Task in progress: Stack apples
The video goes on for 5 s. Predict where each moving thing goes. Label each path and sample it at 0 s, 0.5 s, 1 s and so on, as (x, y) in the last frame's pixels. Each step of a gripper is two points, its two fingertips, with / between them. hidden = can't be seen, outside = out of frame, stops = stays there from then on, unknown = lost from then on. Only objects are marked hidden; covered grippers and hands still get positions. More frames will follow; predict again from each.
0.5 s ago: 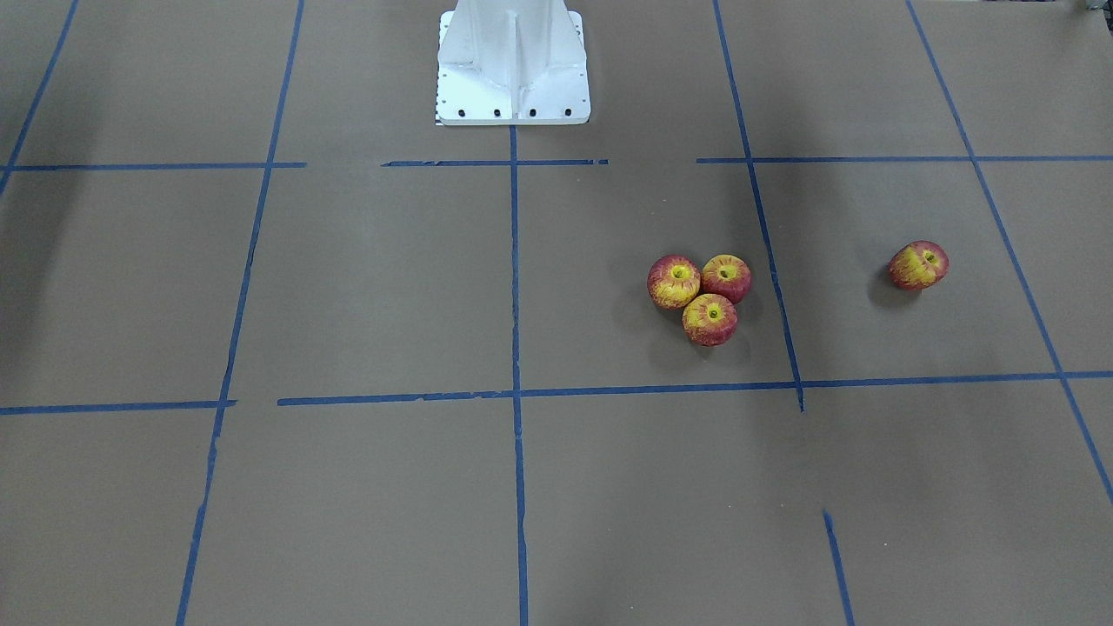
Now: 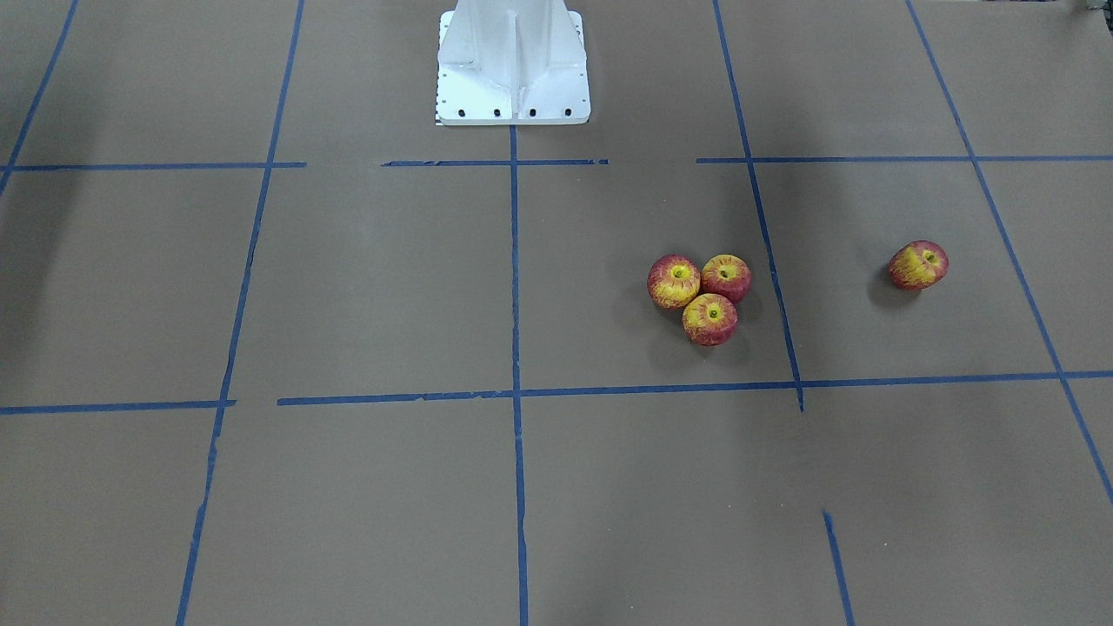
red-yellow apple: (918, 266) (918, 266) (918, 266) (918, 266) (918, 266) (918, 266) (918, 266) (918, 266) (877, 261) (815, 254) (757, 261)
robot's left gripper: outside outside/(1084, 222) (989, 258)/(933, 249) (964, 264)/(910, 255) (958, 264)/(905, 256) (945, 265)/(893, 256) (940, 268)/(888, 260) (939, 270)/(890, 263) (915, 265)/(875, 257) (829, 258)/(788, 253) (732, 267)/(691, 265)

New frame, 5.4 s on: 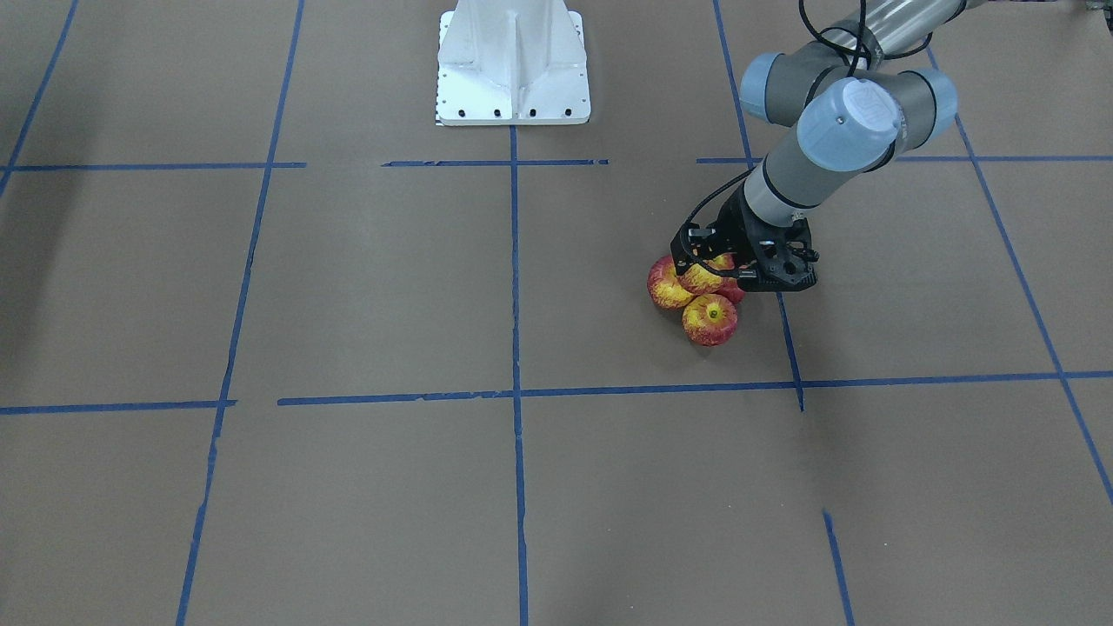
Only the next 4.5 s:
robot's left gripper: (723, 273)/(680, 274) (729, 278)/(686, 279) (723, 274)/(681, 275) (726, 273)/(681, 275) (738, 264)/(680, 265) (820, 232)/(759, 230) (1000, 208)/(934, 197) outside outside outside

